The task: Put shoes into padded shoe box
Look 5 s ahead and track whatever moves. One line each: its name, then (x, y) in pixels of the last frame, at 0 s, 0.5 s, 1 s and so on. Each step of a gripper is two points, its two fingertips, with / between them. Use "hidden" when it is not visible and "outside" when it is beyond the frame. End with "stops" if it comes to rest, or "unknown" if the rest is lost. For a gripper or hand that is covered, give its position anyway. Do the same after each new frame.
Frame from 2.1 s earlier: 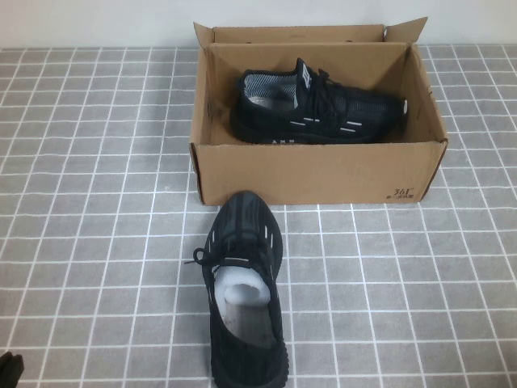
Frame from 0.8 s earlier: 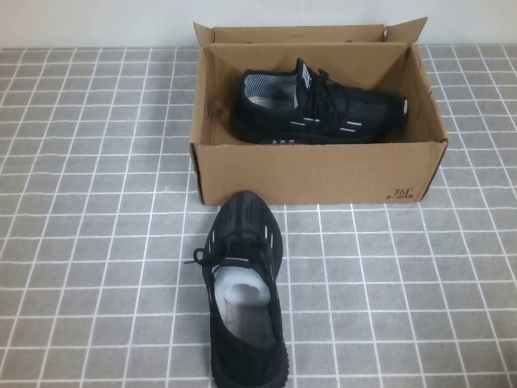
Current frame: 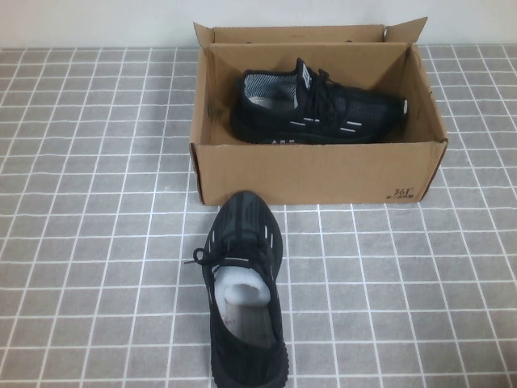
black knit shoe: (245, 293) (245, 293) (245, 293) (245, 293) (245, 293) (271, 280) (329, 189) (354, 86) (347, 78) (346, 66) (308, 103)
robot's left gripper: outside (22, 231)/(22, 231) (118, 211)/(120, 212) (205, 226)/(218, 259) (226, 244)/(237, 274) (266, 244)/(267, 245) (307, 137)/(309, 137) (338, 18)/(339, 18) (340, 28)/(342, 27) (336, 22)/(337, 22) (299, 57)/(300, 57)

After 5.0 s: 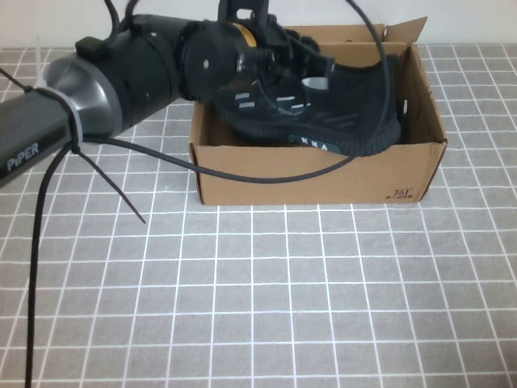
black knit shoe: (308, 103) (306, 95) (313, 100) (323, 113) (326, 117) (318, 109) (315, 117) (312, 139) stops
robot's left gripper: (299, 57)/(300, 57) (280, 56)/(282, 56) (285, 46)/(286, 45) (302, 68)/(304, 68) (341, 82)/(343, 82) (306, 67)/(307, 66) (306, 73)/(311, 71) (288, 30)/(315, 19) (236, 74)/(239, 75) (179, 72)/(180, 72) (103, 229)/(103, 230)

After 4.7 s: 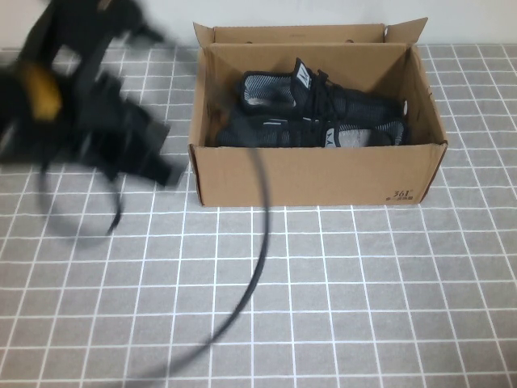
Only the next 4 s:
robot's left gripper: (156, 129)/(156, 130) (66, 285)/(66, 285) (39, 312)/(39, 312) (39, 312)/(39, 312) (36, 300)/(36, 300) (53, 293)/(53, 293) (15, 329)/(15, 330) outside outside

